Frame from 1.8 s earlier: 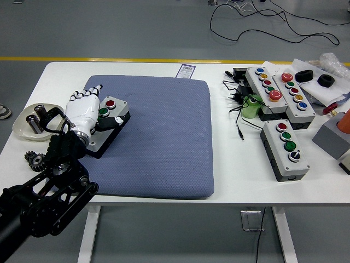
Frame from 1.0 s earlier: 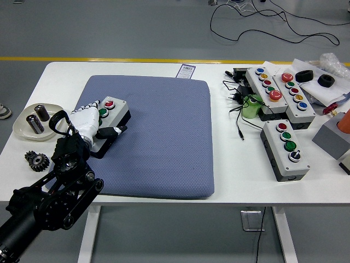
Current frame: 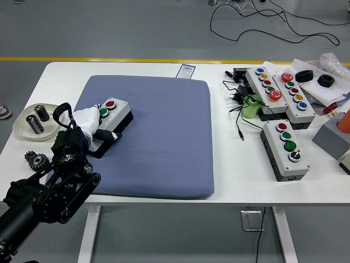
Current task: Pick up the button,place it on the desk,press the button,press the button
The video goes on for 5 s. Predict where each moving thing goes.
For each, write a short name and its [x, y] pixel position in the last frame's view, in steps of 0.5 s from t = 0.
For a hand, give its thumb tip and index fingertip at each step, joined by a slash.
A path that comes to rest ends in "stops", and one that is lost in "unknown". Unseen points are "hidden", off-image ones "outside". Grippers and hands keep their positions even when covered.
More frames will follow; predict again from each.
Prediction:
grey push-button control box: [107, 128] [108, 119] [113, 111] [140, 121] [145, 135] [133, 136] [118, 138] [110, 139] [106, 141] stops
white five-fingered robot hand: [121, 135]/[100, 105] [120, 128]/[102, 96] [124, 122]/[111, 87] [147, 138]/[151, 99] [145, 152]/[161, 115] [134, 152]/[149, 117] [121, 154]/[134, 119] [114, 156]/[126, 121] [110, 156]/[122, 122] [110, 153]/[122, 113] [114, 127]/[113, 86]

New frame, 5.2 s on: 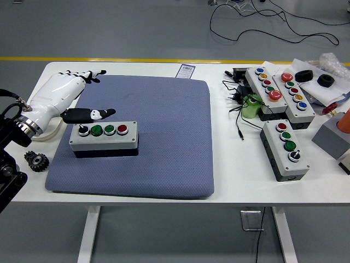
white five-fingered robot hand: [115, 111]/[106, 72] [118, 118]/[110, 113] [117, 128]/[110, 125] [120, 126]/[114, 123] [132, 125]/[126, 122] [129, 135]/[122, 130] [127, 121]/[123, 118] [66, 81]/[74, 80] [24, 80]/[37, 80] [20, 83]/[33, 81] [30, 87]/[42, 83]

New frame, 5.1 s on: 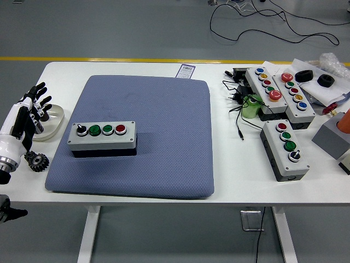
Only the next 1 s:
white five-fingered robot hand: [34, 88]/[45, 83] [42, 89]/[51, 85] [42, 90]/[51, 87]

